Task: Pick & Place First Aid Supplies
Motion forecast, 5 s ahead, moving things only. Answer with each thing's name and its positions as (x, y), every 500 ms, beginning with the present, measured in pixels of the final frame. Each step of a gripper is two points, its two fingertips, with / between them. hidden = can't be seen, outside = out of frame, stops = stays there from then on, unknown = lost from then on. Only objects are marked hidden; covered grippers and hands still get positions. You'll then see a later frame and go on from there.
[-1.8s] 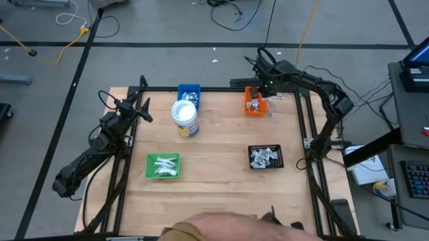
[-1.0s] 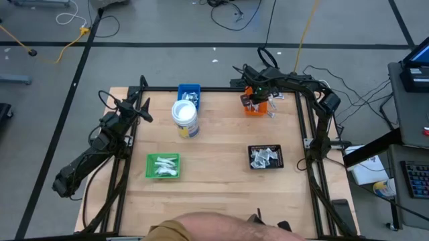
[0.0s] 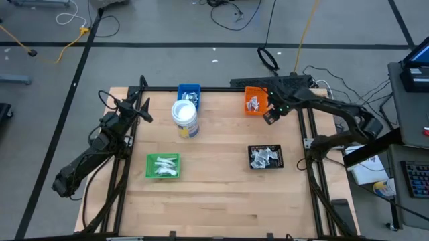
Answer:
robot's right gripper: (271, 112)/(275, 109) (269, 111)/(273, 109) (270, 112)/(272, 111) (277, 113)/(277, 113) (281, 109)/(281, 109) (264, 96)/(264, 96) (257, 99)/(257, 99) (253, 99)/(256, 98) (254, 93)/(260, 92) (267, 93)/(272, 92) (273, 97)/(278, 96)

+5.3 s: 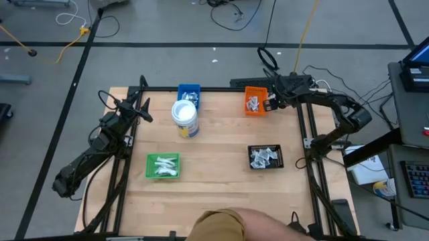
robot's right gripper: (273, 101)/(278, 100) (272, 104)/(275, 104) (276, 103)/(276, 103) (278, 99)/(278, 99) (262, 94)/(262, 94) (258, 93)/(258, 93) (254, 98)/(255, 98) (254, 97)/(259, 94) (269, 93)/(274, 88) (277, 95)/(281, 91) (278, 94)/(282, 90)

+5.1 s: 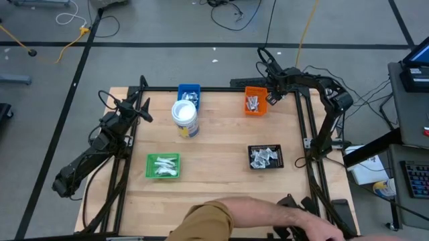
small white packet: (278, 97) hidden hidden hidden hidden (267, 96) (257, 99) (253, 103) stops
robot's right gripper: (278, 93)/(282, 90) (279, 95)/(281, 92) (278, 95)/(278, 95) (283, 94)/(283, 94) (283, 98)/(283, 98) (267, 93)/(267, 93) (259, 94)/(259, 94) (253, 99)/(253, 99) (253, 96)/(257, 94) (270, 92)/(273, 87) (280, 98)/(282, 93)

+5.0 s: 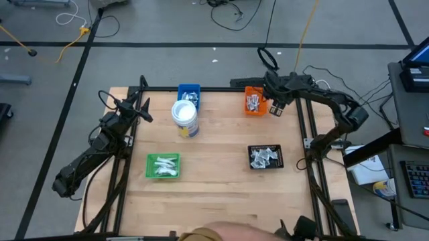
small white packet: (253, 103) (257, 103) (261, 103) (262, 103) (258, 104) stops
small white packet: (254, 105) (258, 105) (262, 105) (263, 105) (259, 106) stops
robot's right gripper: (280, 98)/(282, 93) (275, 96)/(278, 91) (275, 93)/(277, 89) (276, 95)/(276, 94) (274, 91)/(274, 91) (280, 98)/(281, 95) (280, 96)/(282, 92) (280, 97)/(285, 96) (272, 88)/(277, 91) (275, 90)/(278, 93) (279, 91)/(280, 93)

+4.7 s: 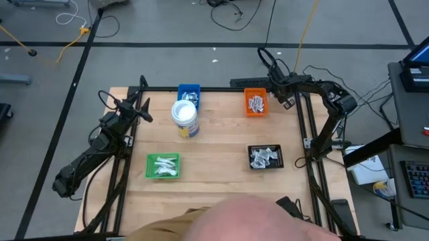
robot's right gripper: (276, 90)/(278, 94) (280, 91)/(280, 91) (278, 96)/(278, 96) (286, 99)/(286, 99) (271, 94)/(271, 94) (258, 94)/(258, 94) (255, 98)/(258, 98) (245, 81)/(253, 79) (261, 81)/(271, 74) (277, 91)/(287, 85) (279, 100)/(288, 94)

